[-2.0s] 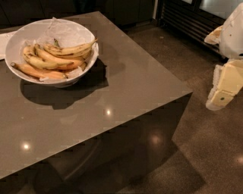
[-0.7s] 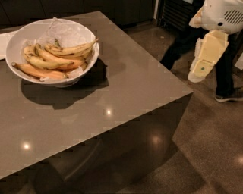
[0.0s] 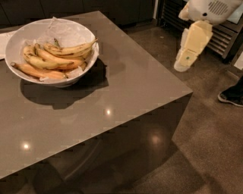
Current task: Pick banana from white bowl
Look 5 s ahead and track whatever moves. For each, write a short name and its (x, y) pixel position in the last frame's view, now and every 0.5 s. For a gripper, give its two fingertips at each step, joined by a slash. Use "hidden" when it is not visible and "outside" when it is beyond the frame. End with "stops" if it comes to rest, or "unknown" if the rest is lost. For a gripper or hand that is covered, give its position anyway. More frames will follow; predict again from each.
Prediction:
robot gripper: (179, 69)/(180, 17) (159, 58)/(161, 10) (153, 53)/(156, 7) (138, 45)/(140, 3) (127, 40)/(129, 1) (118, 38)/(120, 0) (109, 35)/(111, 0) (104, 35)/(107, 0) (88, 35)/(92, 0) (79, 36)/(82, 2) (72, 39)/(74, 5)

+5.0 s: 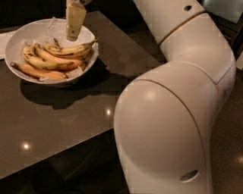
spotted yellow banana: (70, 49) (70, 49) (70, 49) (70, 49) (70, 49) (70, 50) (69, 50) (69, 50) (68, 45) (66, 40) (64, 36)
robot gripper: (72, 39)/(74, 5) (68, 45)/(70, 12) (67, 52)/(68, 20) (67, 57)/(68, 26) (67, 59)/(68, 30) (68, 60)/(68, 34) (69, 59)/(69, 41) (69, 59)/(69, 46) (68, 54)/(68, 43) (67, 49)/(67, 37) (65, 45)/(65, 34)

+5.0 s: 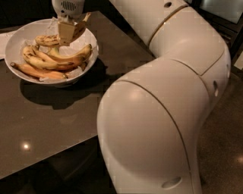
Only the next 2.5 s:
spotted yellow banana: (64, 36) (70, 38) (76, 40) (81, 41) (85, 41) (89, 40)
robot gripper: (65, 45)/(65, 34) (70, 48)/(70, 36) (75, 51)/(76, 38) (79, 53)/(81, 39) (82, 54)/(84, 39) (84, 53)/(87, 39)

